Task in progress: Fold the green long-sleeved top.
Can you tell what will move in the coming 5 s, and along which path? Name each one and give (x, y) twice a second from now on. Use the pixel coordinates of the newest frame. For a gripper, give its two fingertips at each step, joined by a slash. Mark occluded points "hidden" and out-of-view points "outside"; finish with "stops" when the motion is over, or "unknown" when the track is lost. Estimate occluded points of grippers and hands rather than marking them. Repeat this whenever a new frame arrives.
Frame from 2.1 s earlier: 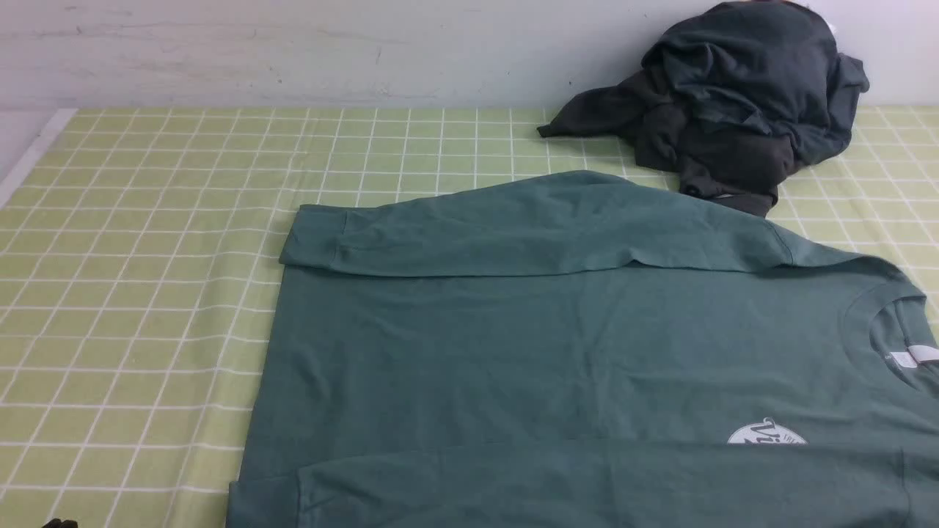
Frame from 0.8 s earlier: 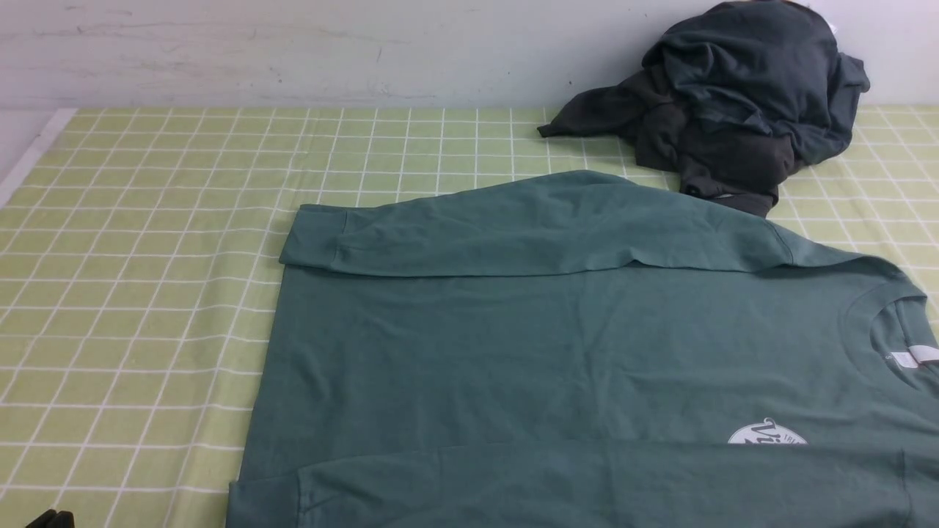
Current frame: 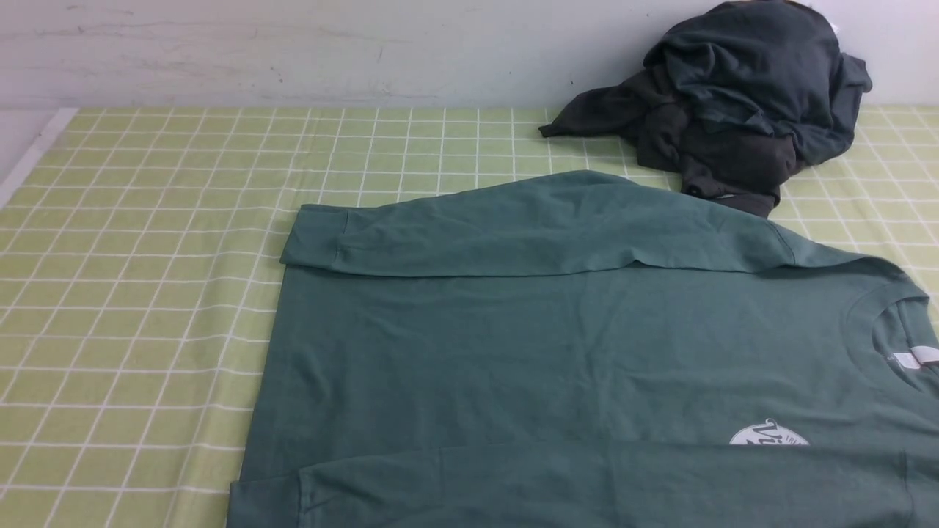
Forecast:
robot's left gripper: outside outside (208, 432)/(221, 435) (234, 494)/(256, 496) (248, 398)/(251, 398) (302, 252)/(304, 252) (269, 233)/(301, 240) (291, 237)/(292, 237) (284, 197)/(284, 197) (237, 441)/(251, 446) outside
robot's right gripper: outside outside (869, 459)/(869, 459) (814, 437)/(814, 437) (814, 433)/(814, 433) (811, 431)/(812, 431) (810, 431)/(811, 431) (810, 426)/(811, 426) (810, 428)/(811, 428) (806, 434)/(807, 434) (787, 452)/(787, 451)

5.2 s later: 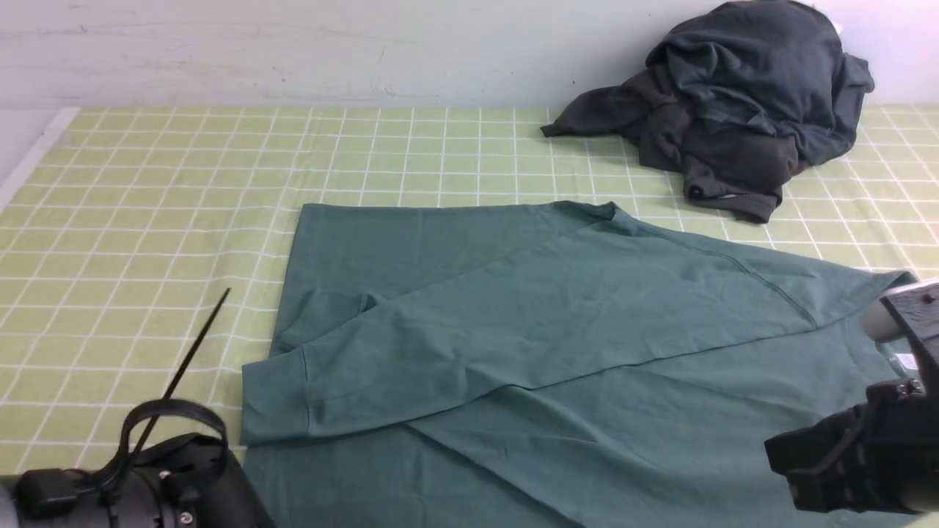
green long-sleeved top: (581, 384) (581, 384) (581, 384) (581, 384) (581, 384) (580, 383) (580, 383) (580, 383) (574, 346) (554, 326) (540, 317)
robot's left gripper: outside outside outside outside outside outside outside outside (227, 457)/(228, 459) (251, 171)/(254, 172) (288, 390)/(300, 399)
robot's right gripper: (777, 454)/(778, 454) (774, 454)/(775, 454) (774, 454)/(775, 454) (774, 459)/(774, 459) (769, 458)/(770, 458) (773, 436)/(773, 435) outside/(864, 494) outside/(865, 508) (879, 415)/(879, 414) (812, 219)/(812, 218) (795, 265)/(796, 265)

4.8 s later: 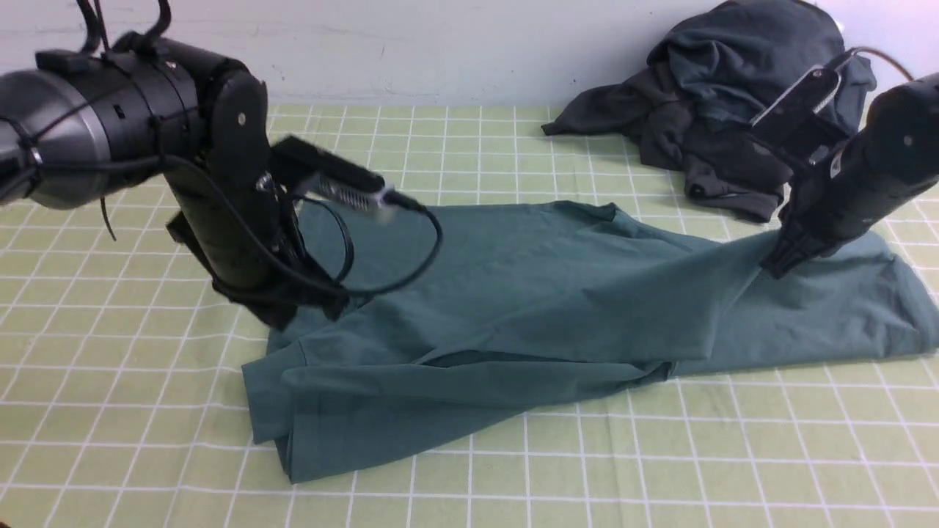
green long-sleeved top: (540, 317) (540, 317) (540, 317) (543, 307) (553, 300) (558, 299) (557, 298) (551, 287) (562, 277) (572, 279) (572, 277)
robot's left gripper: (278, 315)/(280, 317) (300, 381)/(321, 413) (307, 382)/(321, 404) (295, 264)/(295, 264) (245, 135)/(245, 135) (273, 239)/(285, 244) (276, 266)/(289, 270) (278, 156)/(280, 157) (299, 174)/(307, 176) (253, 66)/(282, 75) outside
robot's right gripper: (793, 244)/(794, 243) (788, 261)/(789, 260) (785, 258)/(786, 257) (787, 261)/(788, 261) (753, 220)/(754, 219) (739, 242)/(740, 241) (738, 242)/(738, 242) (756, 242)/(757, 242) (742, 223)/(748, 219) (673, 190)/(679, 187) (602, 186)/(604, 185)

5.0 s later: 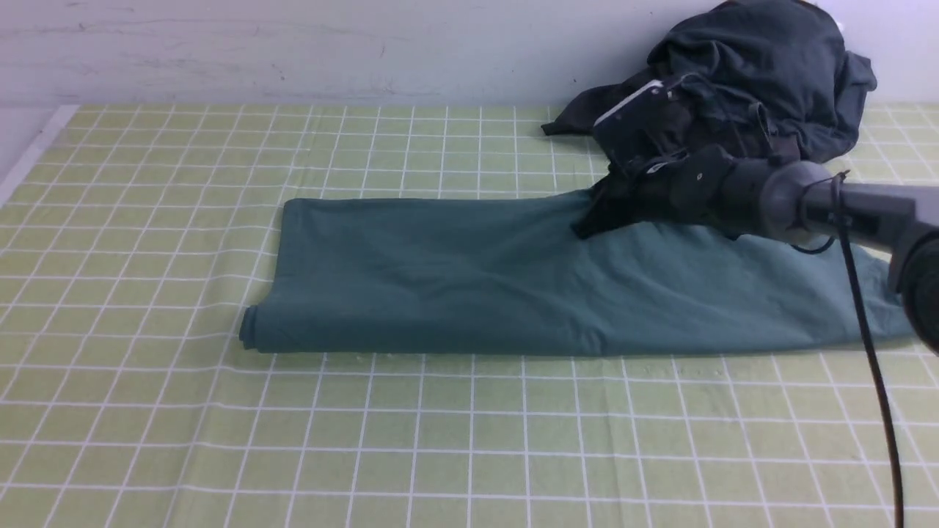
green long-sleeved top: (572, 277) (572, 276) (572, 276) (565, 276) (519, 277) (473, 279) stops
robot's left gripper: outside (88, 216)/(88, 216) (114, 498)/(114, 498) (123, 469)/(123, 469) (146, 470)/(146, 470) (158, 476)/(158, 476) (159, 482)/(159, 482) (135, 439)/(135, 439) (37, 435)/(38, 435) (43, 442)/(43, 442) (46, 447)/(46, 447)
robot's right gripper: (598, 193)/(599, 192) (747, 158)/(772, 153) (907, 278)/outside (886, 317)/(902, 320) (854, 100)/(859, 100) (366, 194)/(374, 194) (323, 192)/(350, 188) (338, 278)/(338, 278) outside (924, 83)/(924, 83) (935, 421)/(935, 421)

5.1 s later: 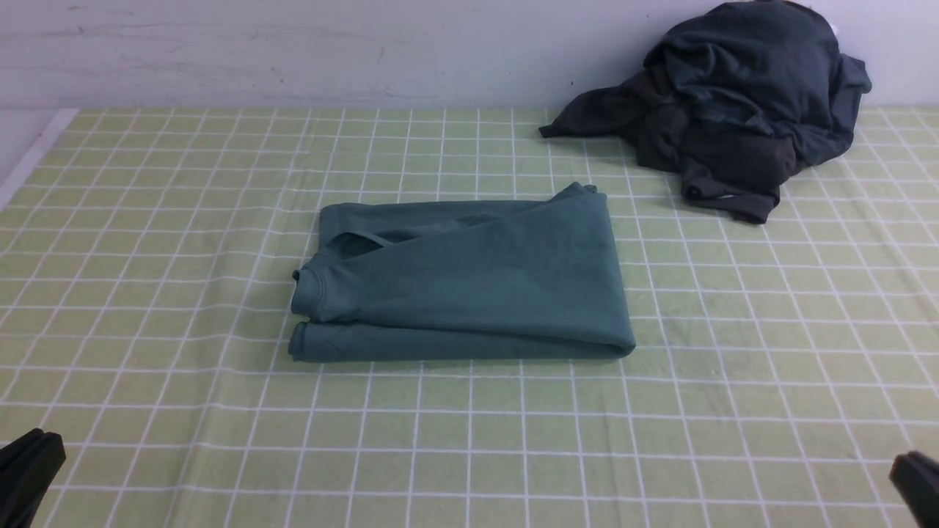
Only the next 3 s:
robot's left gripper: (46, 447)/(47, 447) (47, 448)/(47, 448) (47, 448)/(47, 448) (47, 448)/(47, 448) (53, 465)/(53, 466) outside outside
robot's right gripper: (915, 459)/(915, 459) outside outside stops

